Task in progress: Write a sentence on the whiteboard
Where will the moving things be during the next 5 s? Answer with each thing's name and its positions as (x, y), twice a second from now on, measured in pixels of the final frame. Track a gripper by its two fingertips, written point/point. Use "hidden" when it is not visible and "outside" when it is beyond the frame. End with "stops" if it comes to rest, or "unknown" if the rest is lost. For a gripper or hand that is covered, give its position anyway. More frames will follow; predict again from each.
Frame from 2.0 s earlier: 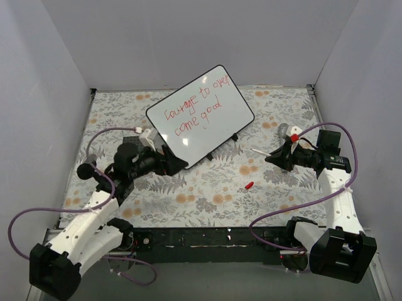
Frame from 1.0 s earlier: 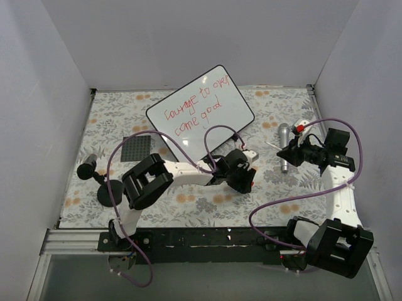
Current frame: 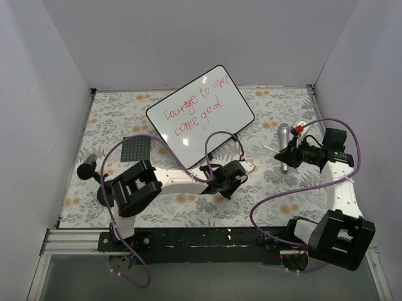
red marker cap: hidden hidden (212, 186) (215, 187) (215, 187) (216, 187) (216, 188) (216, 188) (216, 188) (216, 188) (220, 189)
white marker pen: (276, 151) (249, 170) (239, 179) (236, 182) stops
robot's left gripper: (230, 190)/(231, 191) (205, 184)/(205, 185) (212, 186)/(213, 187) (216, 188)/(216, 189) (216, 188)/(216, 189) (216, 188)/(217, 189) (216, 189)/(216, 190) (216, 189)/(216, 190) (216, 189)/(217, 190) (216, 189)/(217, 190) (220, 188)/(220, 189)
robot's right gripper: (275, 155)/(275, 154) (250, 174)/(250, 173) (241, 182)/(241, 181) (238, 184)/(238, 183) (237, 186)/(237, 185) stops

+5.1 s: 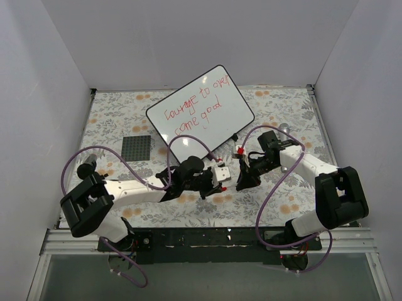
red marker cap: (222, 189) (221, 188) (211, 187) (214, 189) (215, 189) (215, 189) (215, 189) (215, 189) (216, 189) (219, 188) (223, 188)
robot's left gripper: (222, 189)/(222, 190) (221, 186)/(221, 188) (211, 187)/(211, 188) (214, 189)/(214, 190) (215, 189)/(216, 190) (215, 189)/(216, 191) (215, 189)/(215, 190) (215, 188)/(215, 190) (215, 189)/(216, 190) (218, 188)/(218, 190) (224, 188)/(224, 189)

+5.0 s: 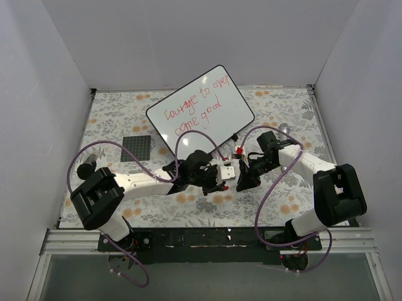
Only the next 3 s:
red marker cap: (224, 188) (226, 189) (228, 185) (230, 180) (235, 180) stops
white marker pen: (238, 185) (241, 186) (242, 182) (245, 179) (251, 183) stops
robot's left gripper: (225, 188)/(225, 189) (228, 189)/(229, 190) (229, 185)/(230, 188) (206, 154)/(218, 178) (184, 158)/(202, 170) (156, 108)/(182, 114) (152, 110)/(178, 116)
robot's right gripper: (235, 189)/(235, 188) (238, 190)/(237, 189) (239, 187)/(239, 187) (243, 182)/(244, 179) (258, 164)/(265, 152) (288, 114)/(315, 106) (295, 110)/(324, 106)

